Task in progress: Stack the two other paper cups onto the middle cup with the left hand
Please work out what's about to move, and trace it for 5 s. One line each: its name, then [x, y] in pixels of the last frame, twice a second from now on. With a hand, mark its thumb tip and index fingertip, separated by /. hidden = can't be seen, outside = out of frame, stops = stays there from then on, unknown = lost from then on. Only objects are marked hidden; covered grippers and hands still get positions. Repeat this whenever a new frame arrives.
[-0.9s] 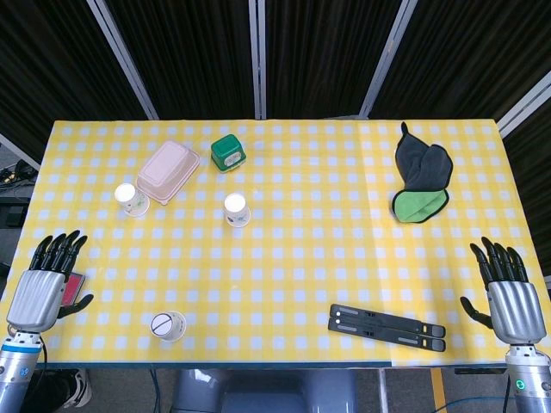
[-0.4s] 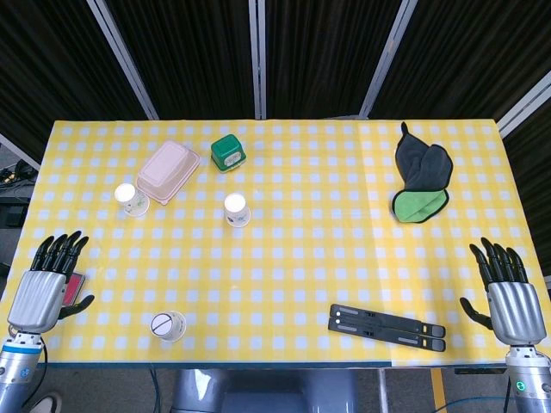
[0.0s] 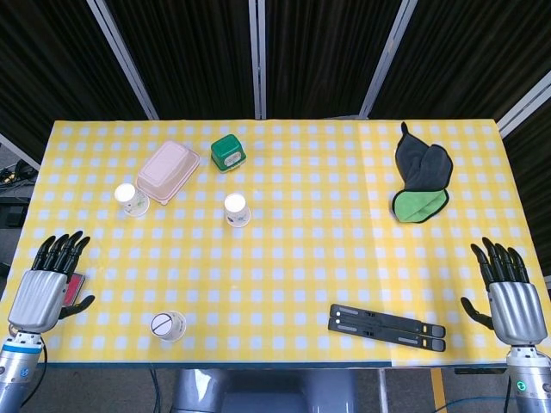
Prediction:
white paper cup with line mark: [169, 326] [169, 326] [169, 326] [169, 326] [171, 325] [188, 273] [219, 216] [238, 202] [238, 198] [236, 199] [236, 206]
left robot hand: [94, 297]/[90, 237] [108, 305]/[116, 256] [131, 328]/[153, 280] [150, 336]/[172, 297] [158, 334]/[174, 309] [175, 284]/[188, 259] [208, 227]/[219, 201] [229, 210]/[241, 185] [230, 205]/[242, 181] [226, 205]/[240, 179] [221, 213]/[242, 168]
right robot hand: [462, 299]/[472, 244] [464, 298]/[474, 244] [467, 297]/[480, 242] [472, 294]/[486, 240] [474, 295]/[489, 240] [479, 292]/[495, 237] [488, 287]/[508, 232] [496, 285]/[520, 231] stops

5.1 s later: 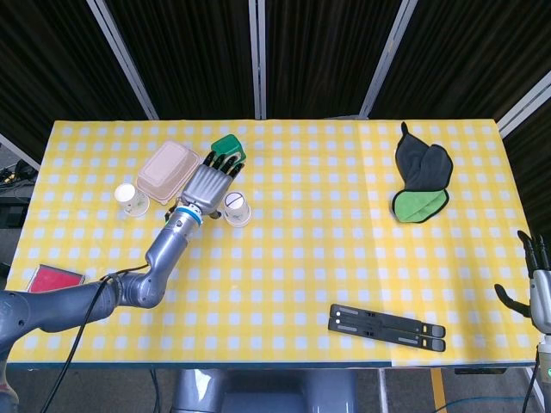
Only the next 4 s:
white paper cup with green print: [132, 200] [132, 200] [132, 200] [132, 200] [144, 195] [191, 182] [230, 192] [233, 195] [235, 198]
left robot hand: [220, 214]/[243, 165] [147, 205]/[157, 159] [115, 206]/[122, 170] [125, 208]/[130, 180] [136, 200]/[142, 177] [181, 187]/[191, 164] [218, 196]/[231, 173] [222, 199]/[235, 177] [215, 209]/[232, 171]

